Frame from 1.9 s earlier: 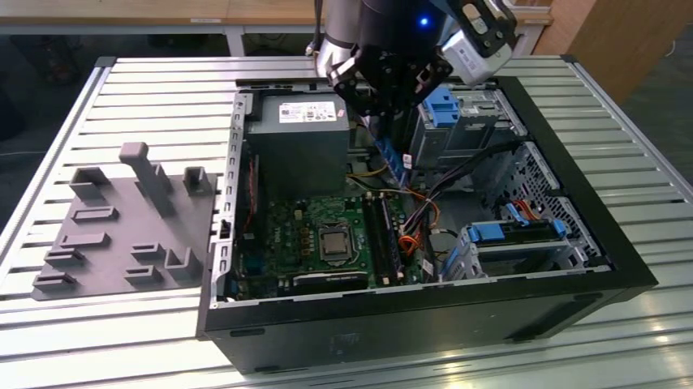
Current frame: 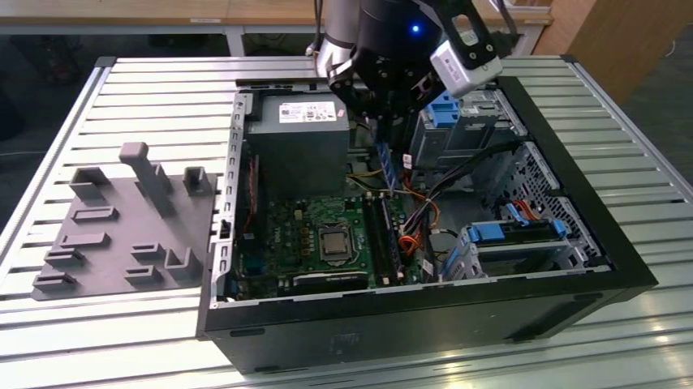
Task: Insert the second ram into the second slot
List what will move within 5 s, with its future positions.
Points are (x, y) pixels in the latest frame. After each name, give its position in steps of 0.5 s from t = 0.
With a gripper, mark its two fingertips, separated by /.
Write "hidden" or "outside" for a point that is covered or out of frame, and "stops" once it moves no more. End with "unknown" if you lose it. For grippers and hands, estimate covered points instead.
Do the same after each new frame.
blue RAM stick: (388, 165) (387, 168) (387, 170) (387, 173) (387, 175) (387, 176) (387, 177) stops
black robot gripper: (381, 156)/(390, 155) (381, 158)/(390, 157) (381, 161)/(390, 160) (381, 163)/(390, 162) (381, 166)/(390, 165) (381, 166)/(390, 165) (381, 168)/(390, 167) stops

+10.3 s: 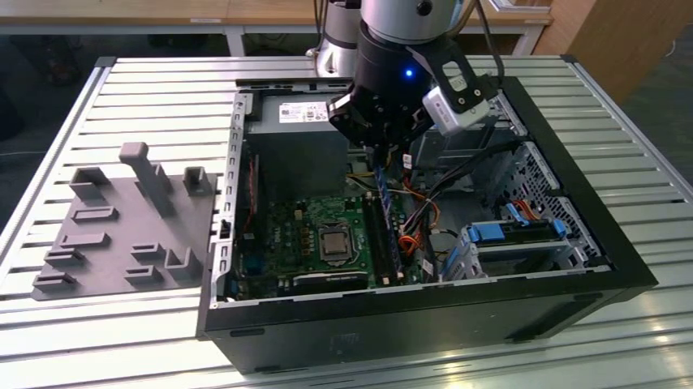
blue RAM stick: (383, 192) (383, 194) (383, 195) (383, 195) (382, 197) (382, 198) (381, 200) (380, 204) (380, 208) (380, 212) (380, 216)
black robot gripper: (378, 183)/(387, 182) (378, 184)/(387, 183) (378, 185)/(387, 184) (378, 186)/(387, 185) (377, 187)/(386, 186) (377, 188)/(386, 187) (375, 191)/(384, 190) (375, 195)/(383, 194) (375, 200)/(383, 199) (375, 204)/(383, 203) (375, 209)/(383, 207)

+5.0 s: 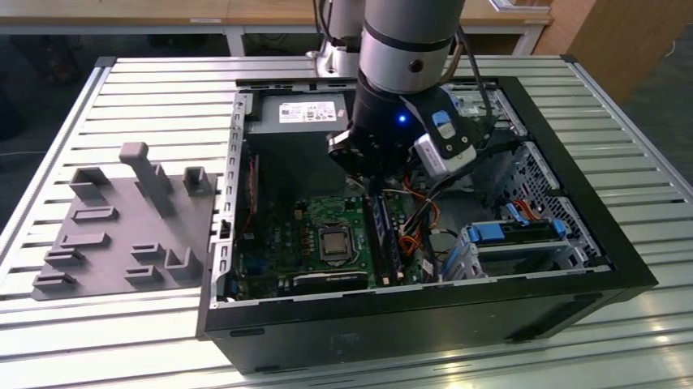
blue RAM stick: (380, 216) (380, 219) (379, 222) (379, 225) (379, 228) (380, 230) (380, 231) stops
black robot gripper: (375, 209)/(383, 207) (374, 212)/(383, 211) (374, 215)/(383, 214) (374, 219)/(382, 218) (374, 221)/(382, 220) (375, 223)/(383, 222) (376, 225)/(383, 224) stops

